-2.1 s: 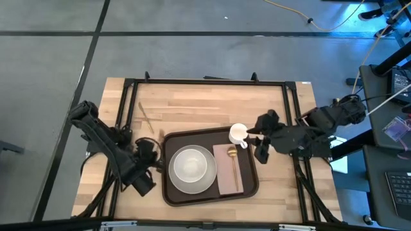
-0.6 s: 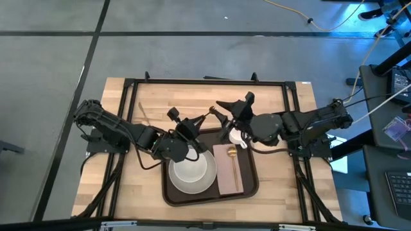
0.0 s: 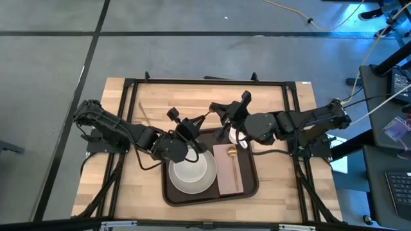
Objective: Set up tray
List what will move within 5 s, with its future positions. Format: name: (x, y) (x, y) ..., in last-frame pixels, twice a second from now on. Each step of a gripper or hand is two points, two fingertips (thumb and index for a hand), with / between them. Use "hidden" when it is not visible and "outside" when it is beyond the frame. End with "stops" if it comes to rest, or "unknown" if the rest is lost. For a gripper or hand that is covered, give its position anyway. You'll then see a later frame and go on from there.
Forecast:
gold fork: (202, 120) (215, 119) (230, 161) (230, 174) stops
robot's left gripper: (204, 116)/(205, 117) (202, 125)/(205, 133) (188, 130)/(190, 137) (191, 138)/(194, 144) stops
robot's right gripper: (212, 105)/(212, 105) (221, 105)/(221, 105) (229, 146)/(229, 146) (225, 158)/(225, 158) (226, 156)/(226, 156) stops

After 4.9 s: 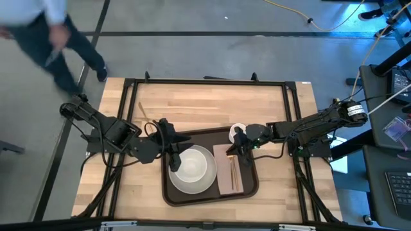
hand on the right: (51, 44)/(56, 52) (11, 149)/(17, 155) (6, 189)/(13, 192) outside outside outside outside outside outside outside outside
robot's left gripper: (191, 139)/(194, 144) (191, 139)/(194, 144) (191, 139)/(193, 144) (190, 138)/(192, 144) (190, 138)/(192, 144) (190, 140)/(192, 145) (190, 140)/(192, 145) (190, 140)/(192, 145) (190, 140)/(192, 145) (190, 141)/(192, 146) (176, 130)/(178, 135)
robot's right gripper: (227, 155)/(226, 153) (227, 156)/(226, 152) (227, 155)/(226, 150) (226, 153)/(225, 149) (226, 153)/(225, 148) (226, 153)/(225, 148) (225, 154)/(224, 149) (223, 153)/(222, 148) (223, 151)/(222, 147) (218, 154)/(218, 150) (232, 158)/(234, 155)

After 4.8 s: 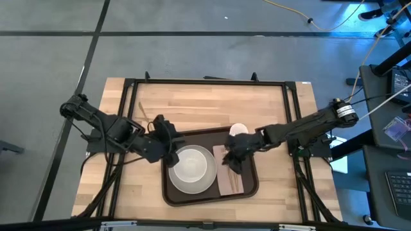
robot's left gripper: (185, 136)/(187, 142) (163, 123)/(166, 128) (163, 123)/(166, 128) (163, 123)/(166, 128) (164, 123)/(166, 128) (164, 123)/(166, 128) (158, 131)/(162, 135) (145, 132)/(150, 133) (140, 122)/(145, 121) (143, 122)/(149, 121) (148, 120)/(156, 119)
robot's right gripper: (222, 166)/(223, 162) (233, 164)/(237, 162) (232, 166)/(232, 166) (234, 177)/(234, 177) (232, 181)/(232, 181) (234, 179)/(234, 179) (237, 161)/(237, 161) (246, 153)/(246, 153) (246, 148)/(246, 148) stops

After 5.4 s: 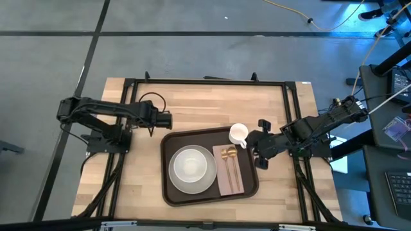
gold knife: (146, 117) (146, 118) (147, 118) (147, 118) (152, 107) (188, 90) (212, 108) (230, 129) (228, 130) stops
robot's left gripper: (150, 120)/(158, 119) (145, 124)/(152, 121) (145, 121)/(150, 118) (145, 120)/(148, 119) (150, 115)/(151, 115) (187, 93)/(187, 93) (211, 108)/(211, 109) (231, 135)/(231, 135) stops
robot's right gripper: (247, 147)/(247, 146) (246, 143)/(246, 142) (254, 119)/(254, 118) (265, 99)/(265, 99) (261, 96)/(261, 95) (250, 99)/(250, 98) (242, 95)/(245, 90) (249, 114)/(251, 108) (243, 119)/(245, 113) (235, 121)/(236, 115) (234, 118)/(234, 118)

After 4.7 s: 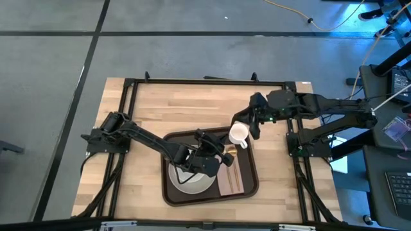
gold knife: (227, 131) (227, 132) (228, 147) (228, 162) (227, 171) (224, 170) stops
robot's right gripper: (234, 119)/(235, 116) (234, 118)/(234, 117) (240, 138)/(240, 138) (231, 150)/(231, 150) (226, 159)/(226, 159) (223, 158)/(223, 158) (220, 157)/(220, 157) (219, 153)/(219, 153) stops

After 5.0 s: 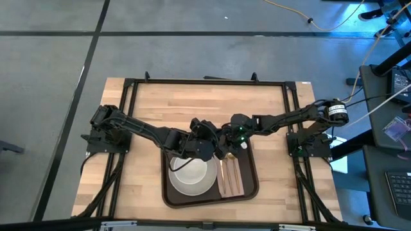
robot's left gripper: (223, 129)/(224, 131) (223, 129)/(224, 131) (223, 129)/(224, 131) (223, 130)/(224, 131) (210, 129)/(211, 130) (181, 125)/(182, 126) (173, 125)/(173, 127) (177, 127)/(178, 128) stops
robot's right gripper: (219, 153)/(219, 152) (219, 154)/(219, 152) (218, 153)/(218, 150) (218, 152)/(218, 149) (226, 157)/(225, 154) (233, 156)/(234, 154) (222, 167)/(223, 166) (220, 172)/(224, 170) (221, 175)/(225, 173) stops

